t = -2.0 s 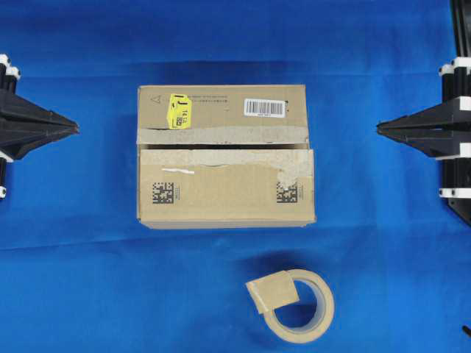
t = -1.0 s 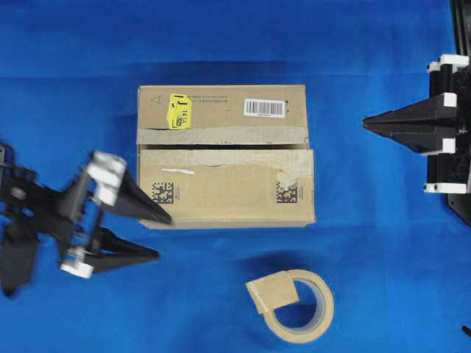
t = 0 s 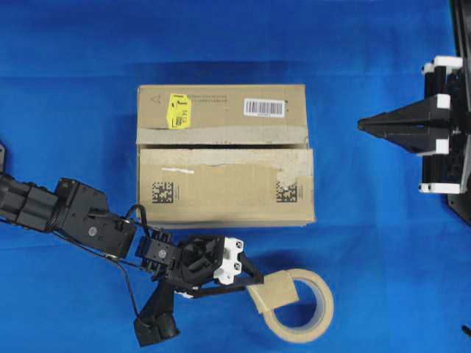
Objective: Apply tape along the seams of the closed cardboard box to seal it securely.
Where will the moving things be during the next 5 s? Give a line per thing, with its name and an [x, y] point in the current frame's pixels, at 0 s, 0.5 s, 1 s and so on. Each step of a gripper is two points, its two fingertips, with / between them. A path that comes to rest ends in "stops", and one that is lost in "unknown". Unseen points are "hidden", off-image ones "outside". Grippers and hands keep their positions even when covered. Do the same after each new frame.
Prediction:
piece of beige tape: [273, 291] [283, 292] [293, 293] [296, 287] [278, 249] [258, 158] [242, 138] [234, 141] [228, 143] stops
left gripper: [263, 279]/[246, 288] [273, 280]/[261, 287] [282, 280]/[275, 286] [287, 272]/[284, 278] [274, 235]/[271, 240] [250, 144]/[247, 150] [234, 124]/[231, 130] [220, 128]/[217, 133] [209, 130]/[206, 135] stops
right gripper: [358, 122]/[358, 127] [358, 124]/[358, 129] [357, 126]/[357, 130] [356, 127]/[356, 132] [356, 128]/[356, 132] [355, 128]/[355, 133] [348, 132]/[348, 137] [342, 131]/[342, 136] [329, 127]/[329, 132] [288, 112]/[287, 124] [233, 103]/[230, 139]

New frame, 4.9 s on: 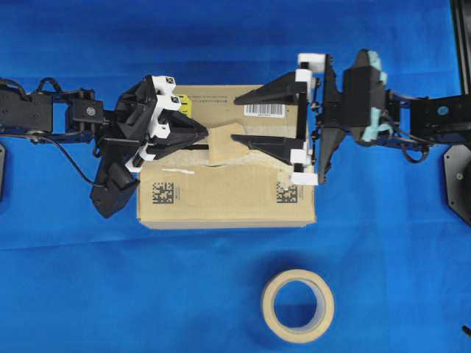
left gripper: [208, 131]/[205, 136] [208, 131]/[205, 136] [208, 133]/[205, 137] [207, 133]/[204, 138] [206, 129]/[198, 139] [212, 122]/[196, 136] [205, 118]/[188, 131] [203, 119]/[191, 129] [206, 122]/[201, 128] [211, 126]/[211, 129] [218, 133]/[217, 136]
right gripper: [235, 101]/[232, 138] [227, 112]/[224, 144] [226, 124]/[224, 150] [225, 131]/[224, 153] [227, 130]/[225, 152] [227, 130]/[225, 151] [228, 129]/[226, 150] [227, 124]/[224, 140] [223, 115]/[222, 125] [219, 112]/[219, 116] [215, 126]/[216, 130]

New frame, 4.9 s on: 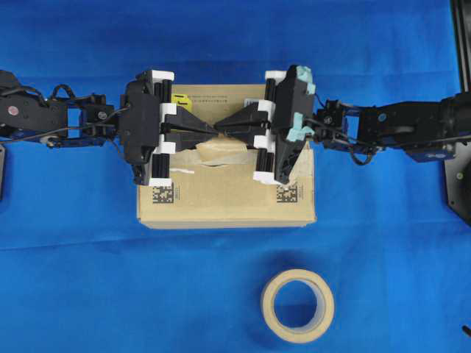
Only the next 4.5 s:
left gripper: [218, 132]/[217, 135] [218, 137]/[218, 140] [219, 140]/[218, 144] [220, 144]/[219, 148] [219, 150]/[218, 154] [210, 161]/[210, 165] [191, 158]/[191, 161] [151, 141]/[151, 145] [90, 138]/[90, 142] [61, 143]/[61, 147]
right gripper: [215, 125]/[216, 129] [218, 132]/[219, 135] [219, 137]/[219, 141] [220, 142]/[220, 147] [220, 149]/[220, 154] [230, 152]/[230, 156] [246, 147]/[246, 151] [294, 137]/[294, 142] [352, 140]/[352, 145] [370, 146]/[370, 150]

